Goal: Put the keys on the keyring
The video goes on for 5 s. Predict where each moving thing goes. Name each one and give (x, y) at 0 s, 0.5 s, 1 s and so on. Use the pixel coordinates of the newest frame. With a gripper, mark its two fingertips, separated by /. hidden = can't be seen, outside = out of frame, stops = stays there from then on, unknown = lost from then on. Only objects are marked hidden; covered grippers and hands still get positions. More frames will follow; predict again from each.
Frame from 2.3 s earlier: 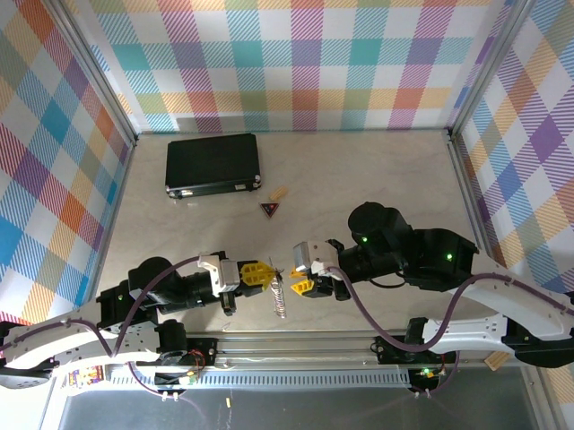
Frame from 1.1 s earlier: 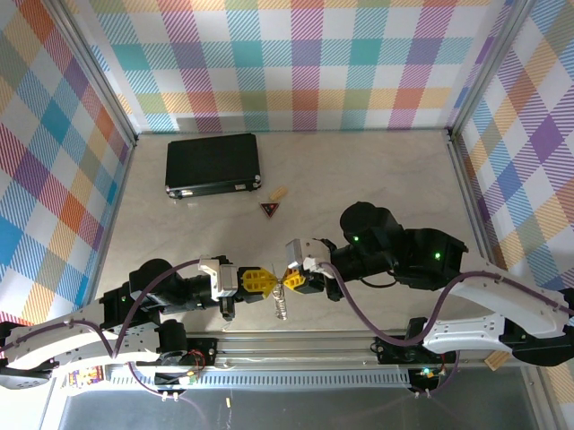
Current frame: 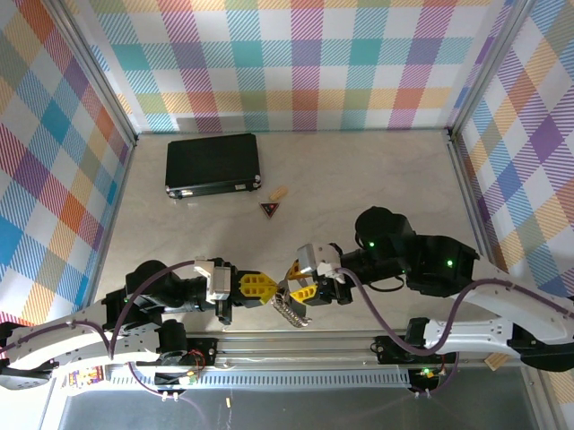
metal key holder with rings: (287, 305) (278, 301) (269, 297) (277, 295) (281, 292) (280, 287) (287, 289) (288, 290) (284, 290) (288, 295) (288, 288)
key with black tag: (294, 303) (287, 297) (281, 292) (282, 289) (285, 286) (289, 284) (290, 285) (285, 284) (287, 285) stops
robot's left gripper: (278, 286)/(278, 286) (278, 286)/(278, 287) (278, 285)/(278, 285) (278, 286)/(278, 286) (275, 265)/(278, 273) (279, 265)/(282, 275) (282, 269)/(283, 273) (282, 274)/(282, 274) (285, 279)/(285, 280) (285, 279)/(286, 279) (282, 269)/(284, 275)
robot's right gripper: (292, 295)/(289, 279) (286, 296)/(283, 278) (282, 291)/(280, 281) (280, 288)/(280, 287) (284, 275)/(284, 274) (288, 277)/(288, 276) (287, 276)/(287, 276) (287, 280)/(287, 275) (289, 285)/(288, 276) (290, 282)/(290, 281) (288, 278)/(288, 277)

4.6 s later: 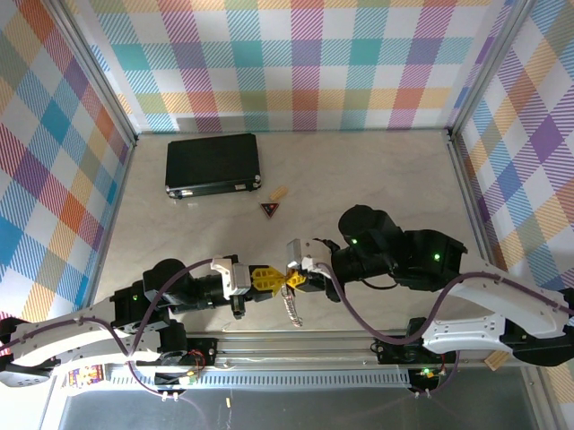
metal key holder with rings: (290, 297) (288, 286) (284, 280) (284, 292) (291, 296) (294, 289) (292, 287) (285, 284) (288, 289) stops
robot's right gripper: (289, 280)/(289, 279) (289, 277)/(289, 277) (288, 276)/(288, 275) (289, 288)/(288, 276) (291, 283)/(291, 280) (292, 277)/(292, 276) (295, 275)/(295, 274) (290, 276)/(290, 270) (292, 283)/(291, 274) (294, 287)/(293, 274) (293, 295)/(291, 279)

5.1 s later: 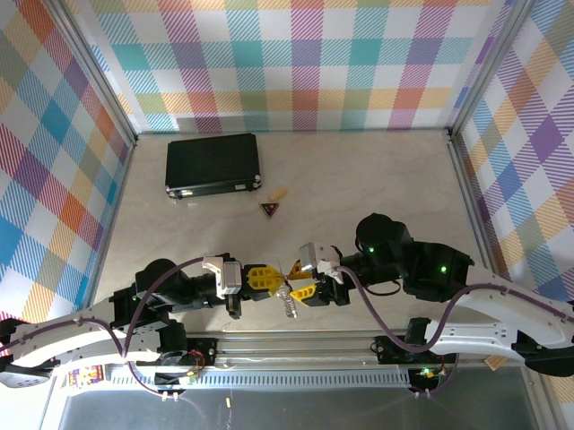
key with black tag: (287, 285) (287, 282) (288, 279) (288, 276) (290, 273) (291, 272) (293, 274) (293, 277) (293, 279) stops
robot's right gripper: (291, 295)/(290, 279) (287, 295)/(286, 281) (284, 287)/(284, 285) (292, 276)/(292, 275) (294, 273)/(294, 272) (295, 275)/(295, 274) (297, 276)/(297, 275) (297, 279)/(297, 278) (295, 280)/(295, 279) stops

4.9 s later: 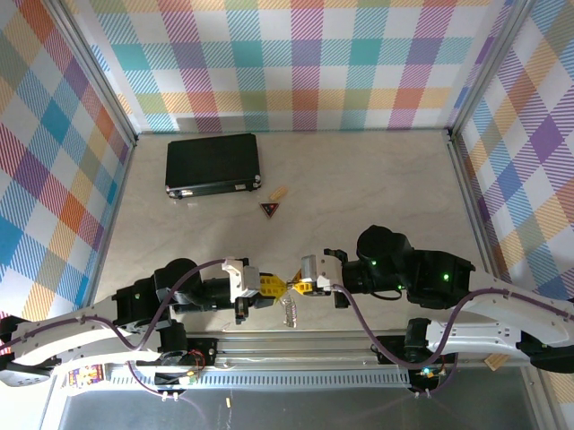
metal key holder with rings: (288, 303) (283, 300) (283, 296) (284, 298) (285, 300) (285, 295) (294, 282) (287, 256) (289, 237) (285, 216) (284, 208)
robot's left gripper: (286, 287)/(286, 287) (281, 286)/(281, 287) (280, 286)/(280, 286) (283, 287)/(283, 287) (286, 290)/(286, 291) (278, 286)/(278, 286) (270, 272)/(276, 291) (259, 257)/(278, 294) (239, 252)/(263, 282) (232, 251)/(259, 279) (230, 252)/(257, 279)
robot's right gripper: (295, 284)/(295, 283) (296, 282)/(296, 281) (296, 280)/(296, 279) (293, 283)/(293, 282) (293, 285)/(293, 284) (294, 279)/(294, 278) (290, 263)/(290, 262) (281, 241)/(281, 240) (293, 216)/(293, 216) (296, 204)/(296, 203) (289, 197)/(290, 197)

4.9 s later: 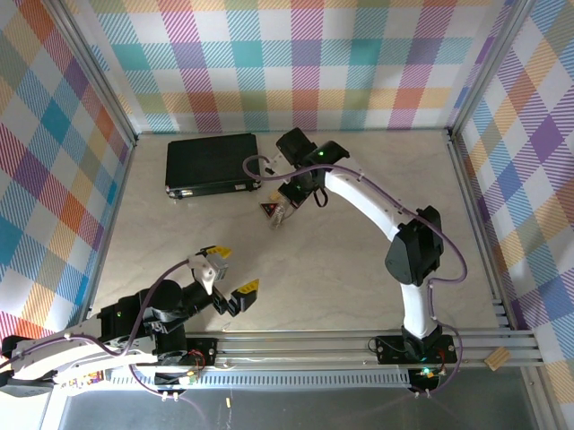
metal key holder with rings: (283, 207) (289, 211) (290, 235) (293, 246) (296, 254) stops
key with black tag: hidden hidden (304, 249) (307, 268) (310, 284) (310, 288) stops
robot's left gripper: (232, 252)/(258, 279) (229, 253)/(255, 280) (234, 254)/(260, 281) (239, 253)/(265, 280) (240, 253)/(266, 280) (242, 253)/(269, 280) (242, 251)/(270, 276) (223, 241)/(256, 259) (198, 233)/(235, 241) (185, 230)/(222, 232) (172, 233)/(208, 231)
robot's right gripper: (290, 196)/(290, 195) (296, 215)/(296, 214) (304, 247)/(305, 246) (306, 271)/(306, 271) (311, 283)/(312, 283) (312, 286)/(314, 285) (312, 281)/(322, 275) (324, 265)/(344, 252) (341, 245)/(372, 233) (360, 233)/(393, 226) (377, 224)/(412, 224)

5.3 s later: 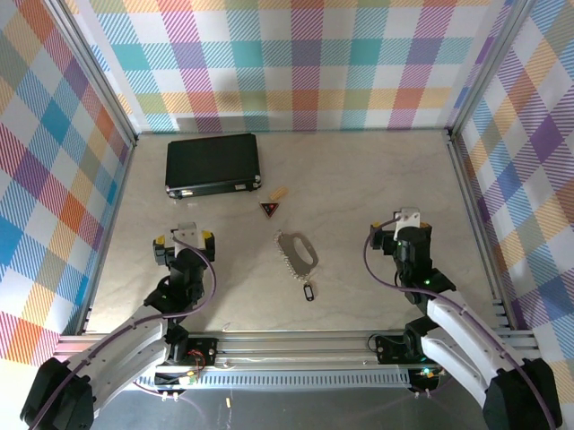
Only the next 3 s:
robot's left gripper: (165, 237)/(200, 233) (163, 234)/(197, 228) (174, 224)/(207, 220) (178, 218)/(209, 215) (175, 211)/(205, 206) stops
robot's right gripper: (379, 225)/(413, 224) (375, 228)/(407, 226) (380, 214)/(412, 214) (383, 204)/(414, 205) stops

